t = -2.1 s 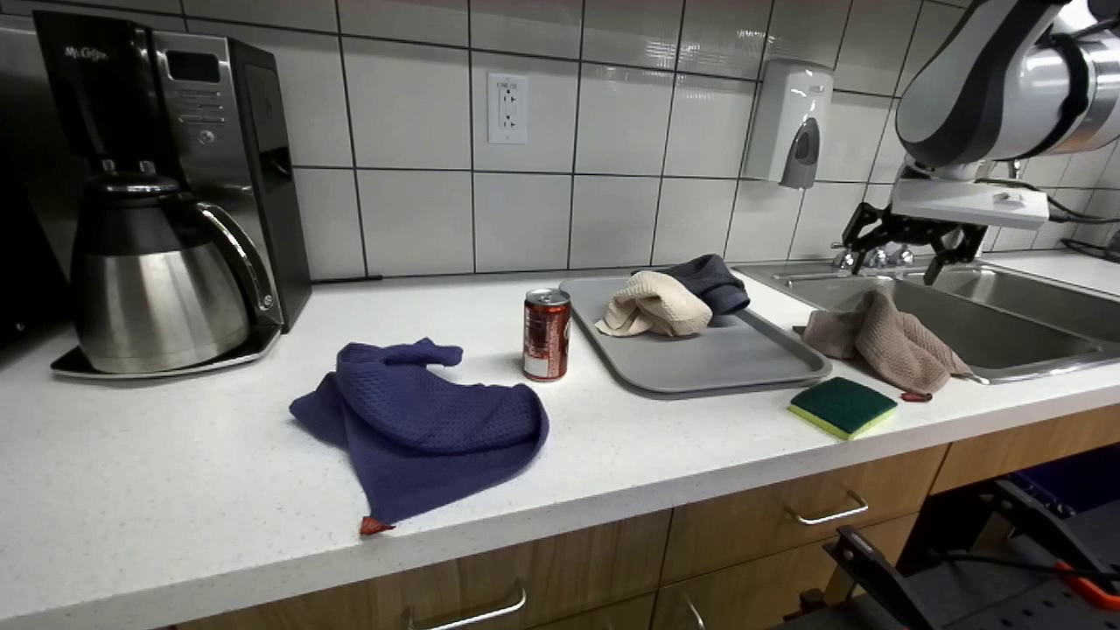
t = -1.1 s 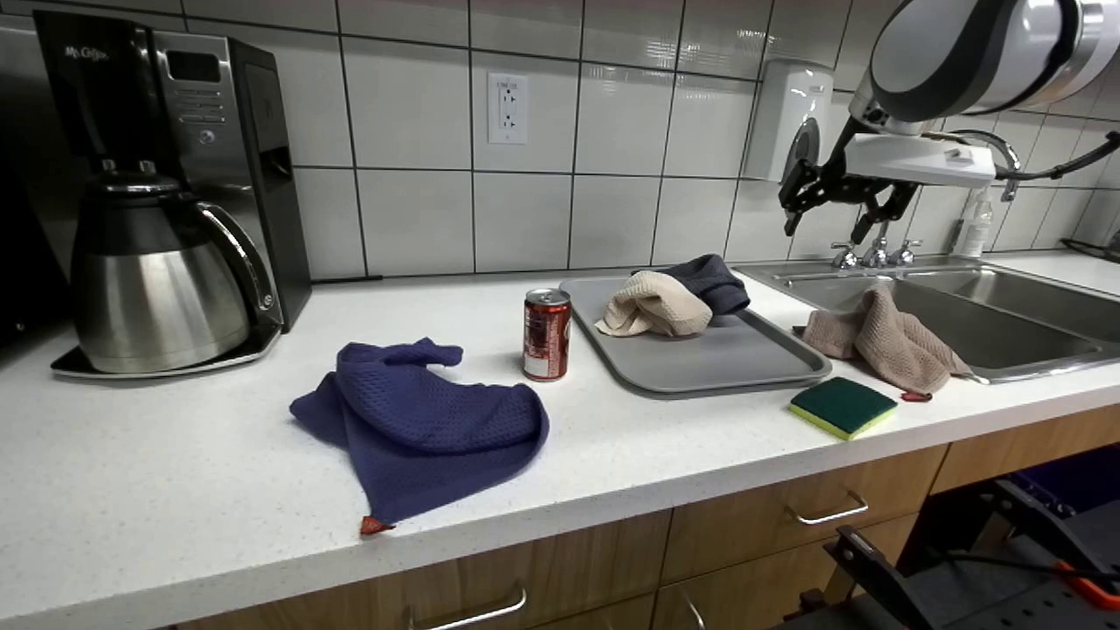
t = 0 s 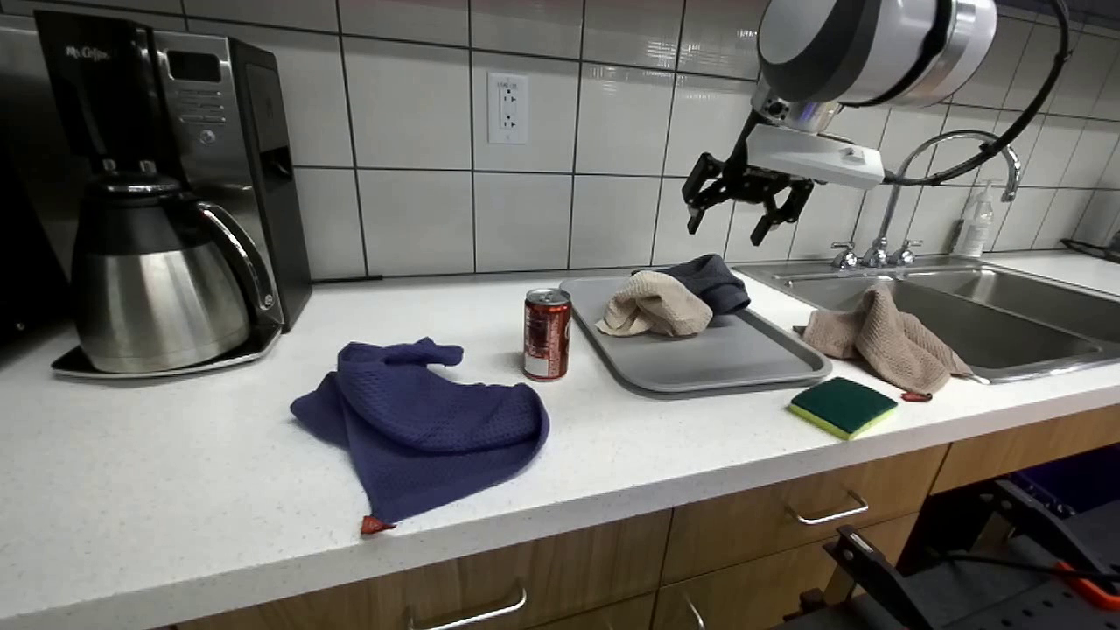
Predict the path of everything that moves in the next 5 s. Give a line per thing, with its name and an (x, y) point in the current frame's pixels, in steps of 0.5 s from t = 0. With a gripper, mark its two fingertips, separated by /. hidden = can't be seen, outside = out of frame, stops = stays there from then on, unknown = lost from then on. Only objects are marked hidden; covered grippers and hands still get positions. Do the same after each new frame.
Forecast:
gripper: (752, 240)/(694, 231) (732, 248)/(677, 242) (711, 251)/(659, 247) (691, 261)/(640, 259) (683, 273)/(633, 272) (680, 282)/(631, 283) (674, 290)/(626, 291) (674, 297)/(626, 299) (665, 304)/(637, 305) (654, 306)/(650, 306) (654, 301)/(650, 301)

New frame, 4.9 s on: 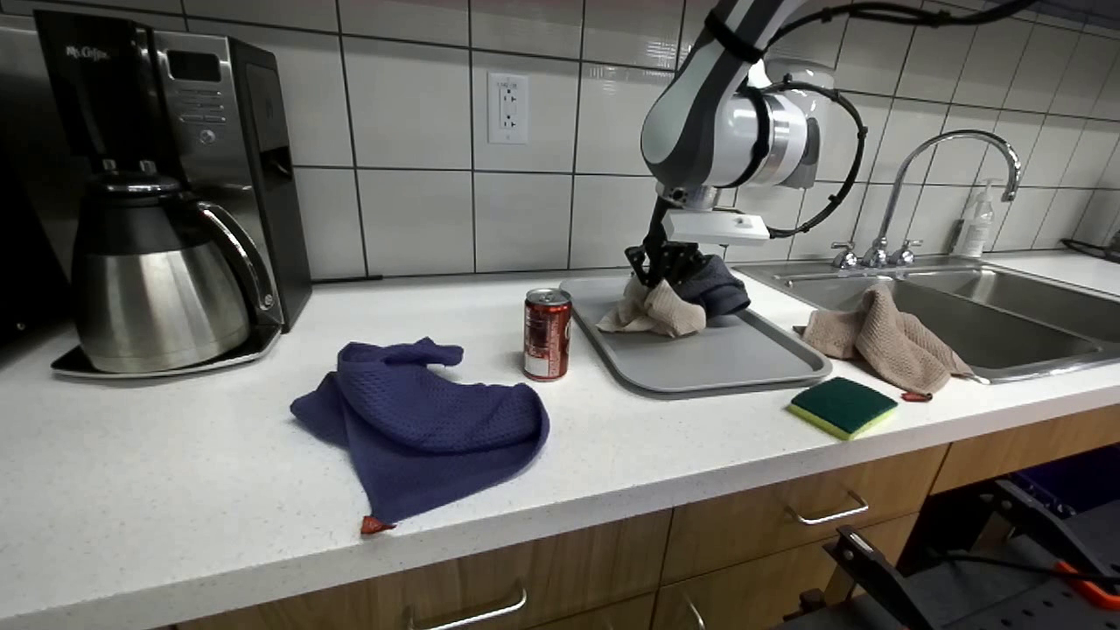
cream towel: (655, 308) (654, 297) (651, 283) (643, 275) (635, 268) (630, 268) (623, 266) (610, 269) (597, 273) (580, 272) (563, 271)
gripper: (654, 305)/(650, 305) (653, 283)/(648, 283) (647, 261)/(643, 261) (636, 242)/(632, 242) (621, 230)/(617, 230) (610, 225)/(606, 225) (599, 221)/(595, 221) (577, 227)/(573, 227) (559, 229)/(555, 229) (540, 228)/(536, 228) (516, 226)/(512, 226)

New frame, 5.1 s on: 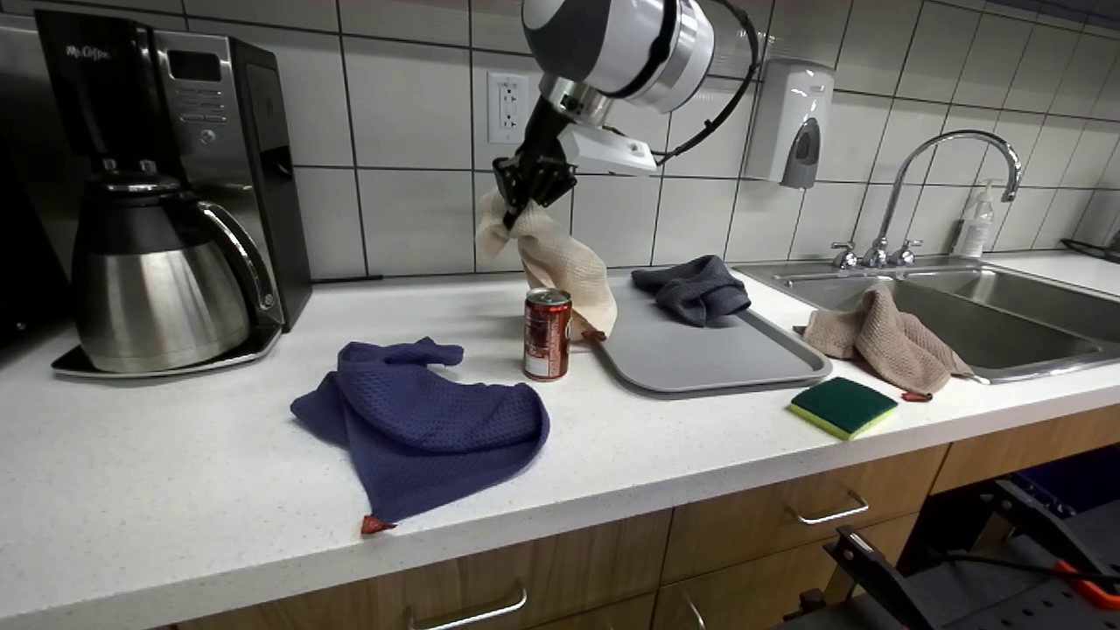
cream towel: (558, 271) (555, 270) (552, 270) (551, 270) (551, 270) (551, 273) (551, 276) (532, 304) (523, 317) stops
gripper: (513, 225)/(509, 225) (507, 224)/(503, 224) (502, 223)/(498, 223) (503, 224)/(499, 224) (502, 226)/(499, 227) (503, 231)/(500, 231) (504, 234)/(500, 235) (510, 236)/(496, 238) (523, 228)/(487, 232) stops

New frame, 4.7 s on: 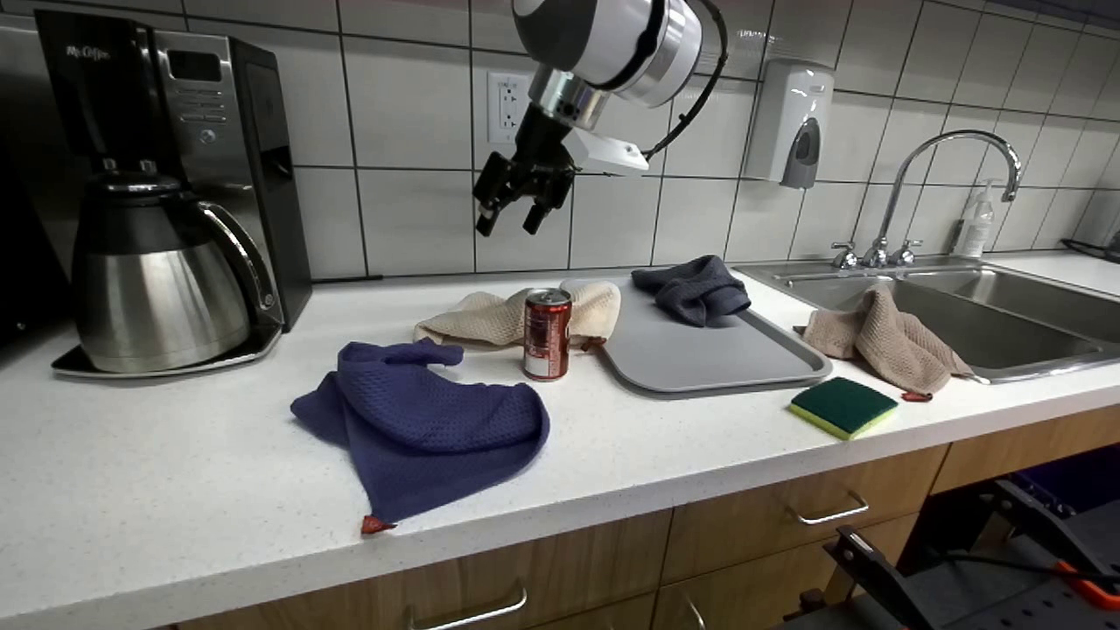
gripper: (526, 230)/(485, 234) (527, 232)/(487, 236) (548, 236)/(509, 239) (582, 250)/(544, 255) (609, 260)/(570, 266) (621, 271)/(580, 278) (623, 280)/(579, 286) (607, 288)/(569, 292) (590, 298)/(579, 299) (586, 299)/(584, 299) (574, 287)/(573, 287)

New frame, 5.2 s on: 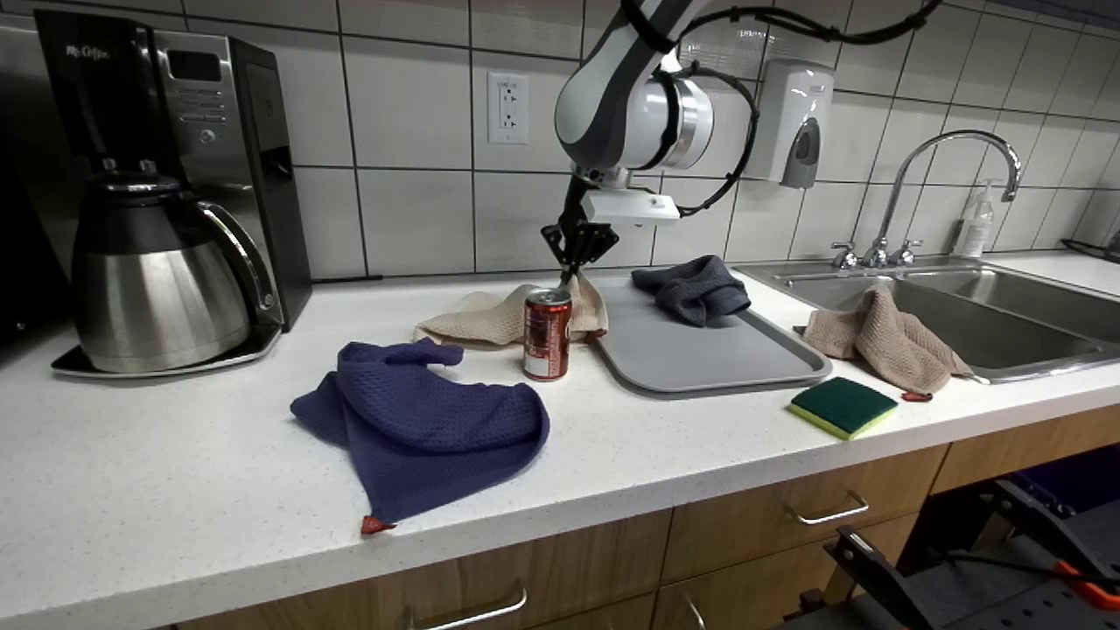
cream towel: (520, 315) (512, 311) (501, 308) (485, 311) stops
gripper: (567, 281)/(566, 281) (544, 268)/(543, 268) (517, 259)/(516, 259) (494, 265)/(493, 265) (484, 279)/(480, 280) (499, 272)/(467, 275) (511, 262)/(464, 265) (523, 250)/(475, 251) (548, 242)/(500, 243) (580, 242)/(534, 243) (611, 243)/(564, 244)

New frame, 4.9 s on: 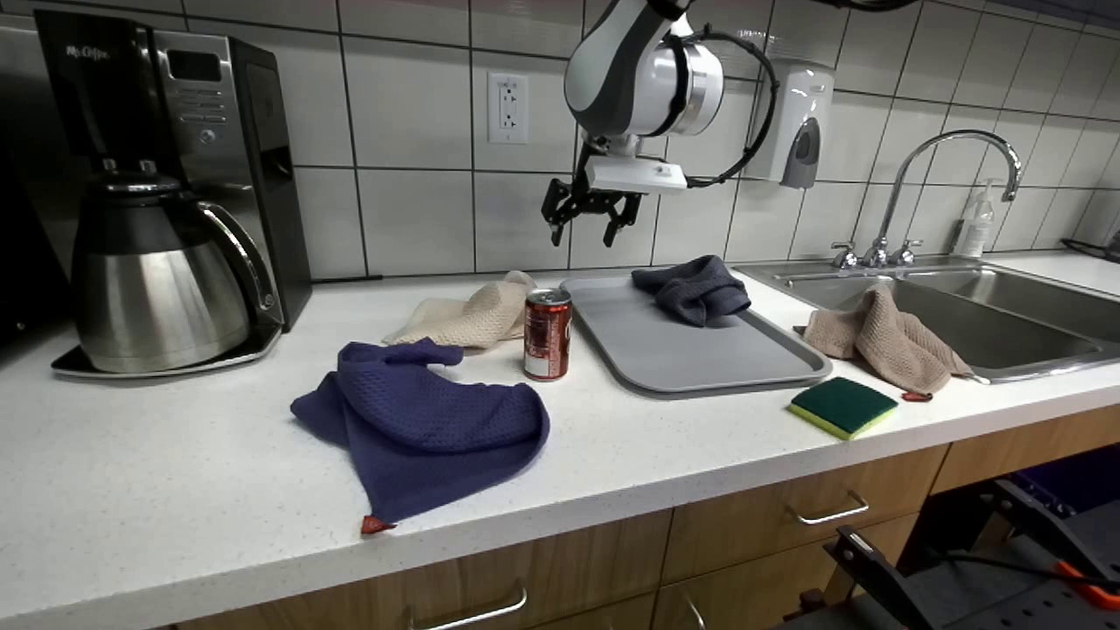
gripper: (603, 243)/(556, 244) (635, 244)/(588, 244) (666, 247)/(619, 248) (700, 253)/(651, 253) (722, 260)/(671, 259) (745, 263)/(693, 262) (752, 267)/(699, 266) (748, 277)/(695, 276) (741, 284)/(688, 284) (731, 299)/(691, 300) (715, 306)/(704, 306)

